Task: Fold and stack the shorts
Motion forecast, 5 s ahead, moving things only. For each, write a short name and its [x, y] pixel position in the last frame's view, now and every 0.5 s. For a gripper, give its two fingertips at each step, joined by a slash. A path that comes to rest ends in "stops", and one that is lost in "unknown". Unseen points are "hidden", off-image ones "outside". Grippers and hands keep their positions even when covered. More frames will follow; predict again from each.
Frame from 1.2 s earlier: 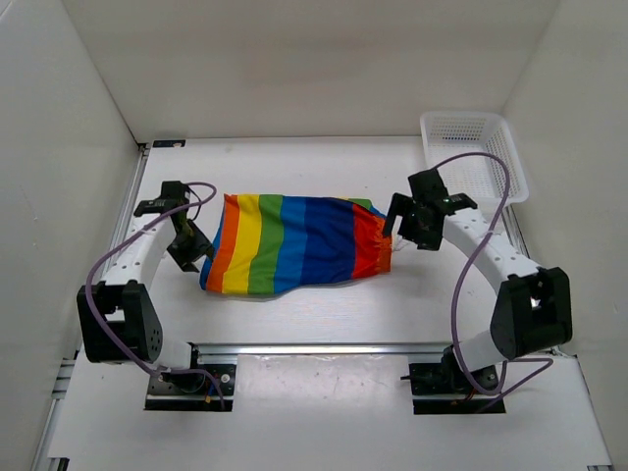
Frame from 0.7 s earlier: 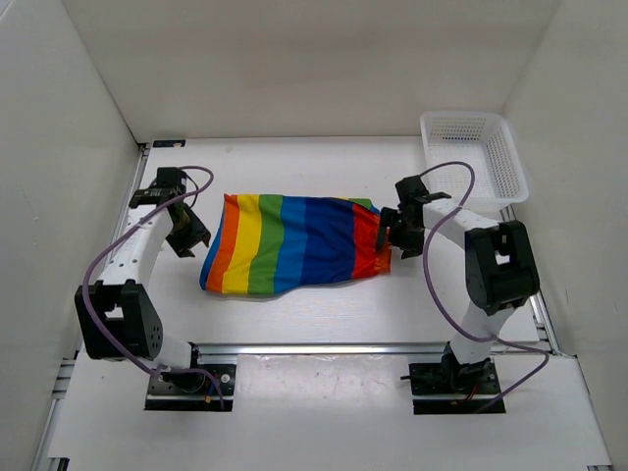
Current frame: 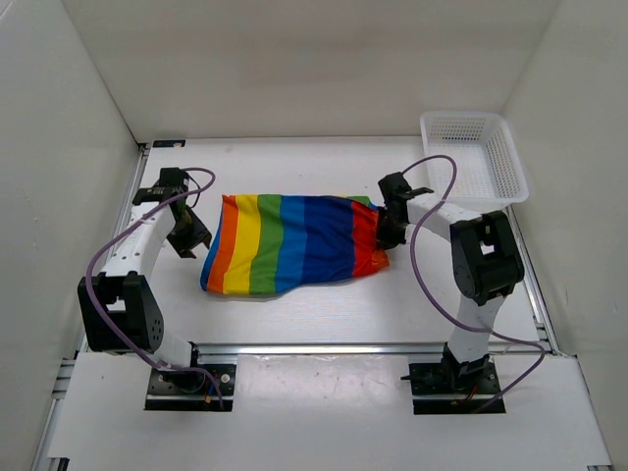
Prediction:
rainbow striped shorts: [292, 242] [314, 236] [313, 230] [299, 226] [289, 228] [289, 228] [289, 228] [289, 228] [289, 228] [286, 226] [282, 224]
robot's left gripper: [195, 256]/[206, 247] [195, 253]/[206, 245] [225, 260]/[225, 260] [241, 251]/[241, 251] [244, 252]/[244, 252] [245, 252]/[245, 252] [231, 241]/[231, 241] [236, 241]/[236, 241] [241, 239]/[241, 239] [245, 241]/[245, 241] [247, 241]/[247, 241]
robot's right gripper: [381, 249]/[381, 249] [406, 236]/[406, 236] [401, 211]/[401, 211] [363, 196]/[363, 196] [286, 203]/[310, 196] [299, 178]/[318, 175] [275, 238]/[299, 227] [276, 246]/[298, 233] [285, 242]/[289, 240] [282, 221]/[282, 221] [263, 209]/[263, 209]

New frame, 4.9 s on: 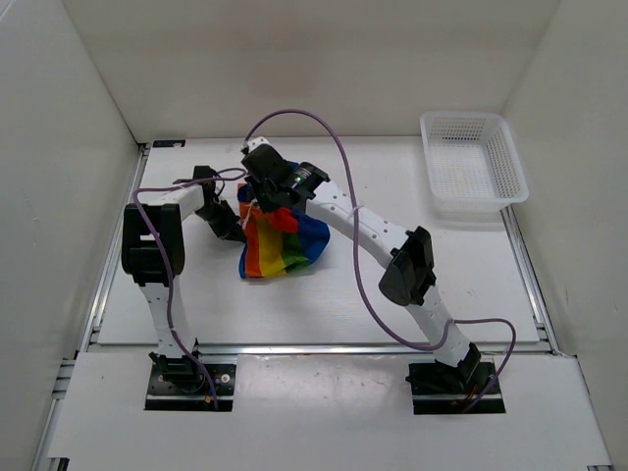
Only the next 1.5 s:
robot's left gripper: [247, 241]/[247, 241] [244, 246]/[245, 245] [239, 199]/[239, 199] [260, 219]/[260, 219]
robot's right gripper: [267, 203]/[267, 203] [256, 243]/[276, 232] [296, 194]/[320, 188] [367, 217]/[397, 218]

